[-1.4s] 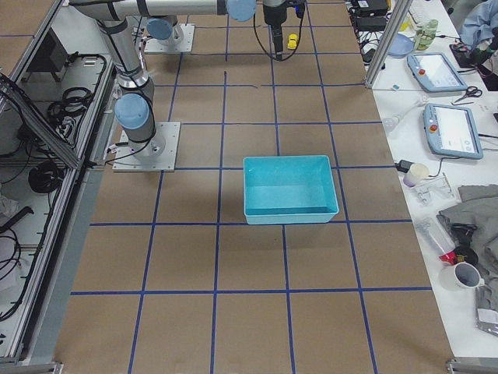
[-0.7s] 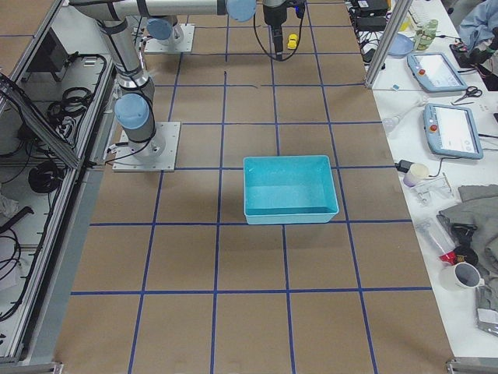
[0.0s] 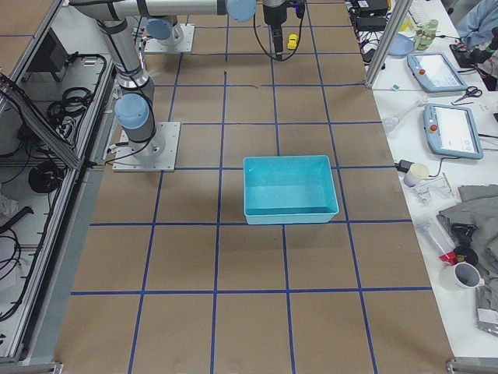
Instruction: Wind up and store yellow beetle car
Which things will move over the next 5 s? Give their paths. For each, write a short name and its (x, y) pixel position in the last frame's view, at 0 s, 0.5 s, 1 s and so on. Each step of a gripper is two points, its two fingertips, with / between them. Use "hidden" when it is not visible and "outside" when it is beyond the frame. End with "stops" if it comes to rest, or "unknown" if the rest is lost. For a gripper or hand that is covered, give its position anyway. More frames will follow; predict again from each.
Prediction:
robot's left gripper: outside outside outside outside outside outside outside outside/(285, 4) (279, 4)/(291, 10) (281, 12)/(295, 16) (284, 25)/(300, 27)

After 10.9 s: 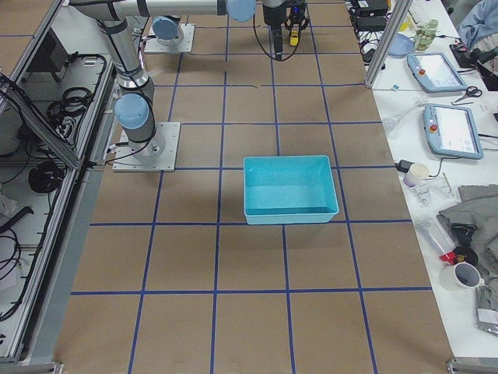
yellow beetle toy car: (294, 37) (294, 36) (293, 35) (293, 35) (293, 42) (294, 62) (297, 89) (299, 115) (300, 125) stops
robot's left gripper: (290, 38)/(297, 38) (290, 36)/(297, 36) (289, 35)/(296, 35) (288, 33)/(295, 33) (288, 27)/(302, 27) (287, 15)/(302, 18) outside/(293, 5) outside/(281, 2) outside/(273, 3) outside outside
robot's right gripper: (277, 46)/(279, 60) (277, 46)/(279, 60) (277, 46)/(279, 60) (277, 46)/(279, 60) (277, 46)/(279, 60) (277, 46)/(279, 60) (277, 46)/(279, 60) (277, 46)/(279, 60) (277, 46)/(280, 60) (278, 49)/(284, 62) (281, 65)/(294, 76)

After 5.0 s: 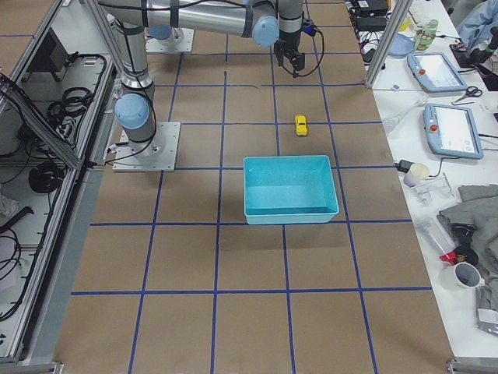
yellow beetle toy car: (300, 125) (300, 125) (300, 125) (300, 125) (300, 125) (300, 125) (300, 125) (302, 123) (304, 121) (305, 131) (300, 166)
robot's right gripper: (281, 67)/(295, 78) (288, 83)/(305, 91) (290, 98)/(309, 101) (294, 111)/(313, 108) (294, 121)/(313, 119) (291, 125)/(309, 125) (291, 124)/(308, 124) (294, 125)/(304, 125) (299, 118)/(309, 118) (300, 128)/(311, 129) (294, 167)/(305, 167)

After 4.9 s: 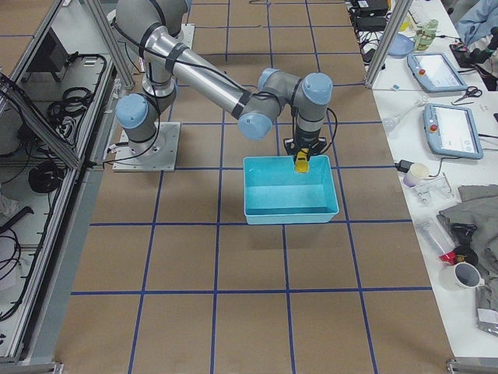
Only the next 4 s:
yellow beetle toy car: (301, 161) (295, 186) (293, 196) stops
robot's right gripper: (295, 160)/(307, 159) (289, 190)/(300, 189) (286, 197)/(297, 196) (283, 193)/(301, 193) (277, 163)/(303, 165) (275, 124)/(301, 130) (274, 87)/(297, 98) (268, 57)/(286, 69) (269, 40)/(281, 54)

